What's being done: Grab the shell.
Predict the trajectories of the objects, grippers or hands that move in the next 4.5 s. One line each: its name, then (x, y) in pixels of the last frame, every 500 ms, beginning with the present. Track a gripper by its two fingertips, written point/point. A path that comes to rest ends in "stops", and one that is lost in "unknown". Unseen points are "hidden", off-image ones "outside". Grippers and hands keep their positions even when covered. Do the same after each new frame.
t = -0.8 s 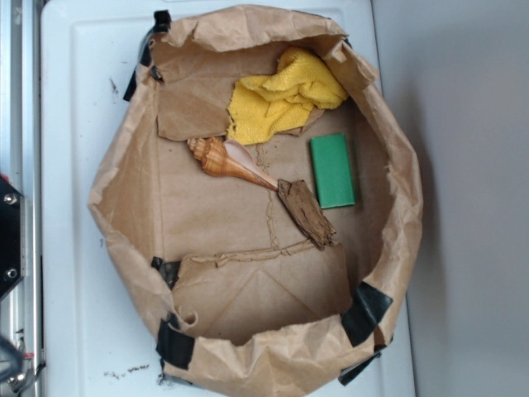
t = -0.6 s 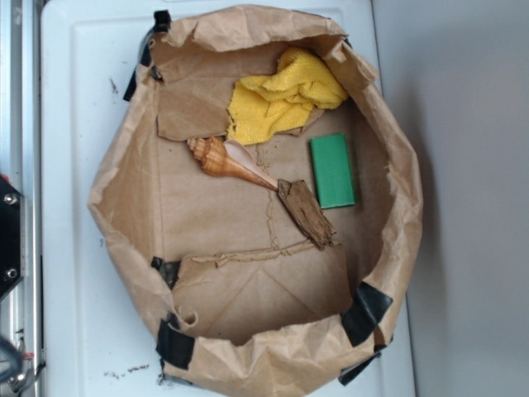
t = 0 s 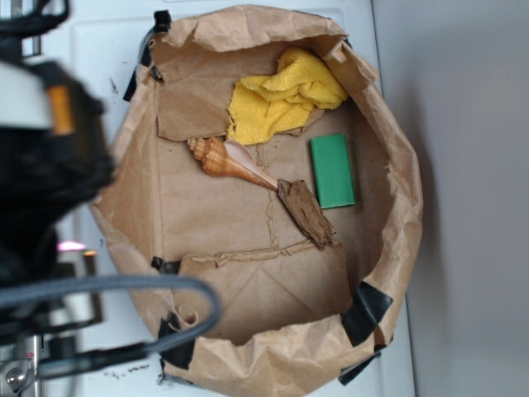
robot's right gripper: (70, 162)/(85, 299) (205, 144)/(206, 269) (272, 132)/(247, 231) (280, 125)/(256, 221) (279, 109)/(256, 197) (269, 100)/(249, 180) (257, 118)/(236, 194) (260, 149)/(241, 221) (258, 150)/(241, 218) (259, 160)/(248, 203)

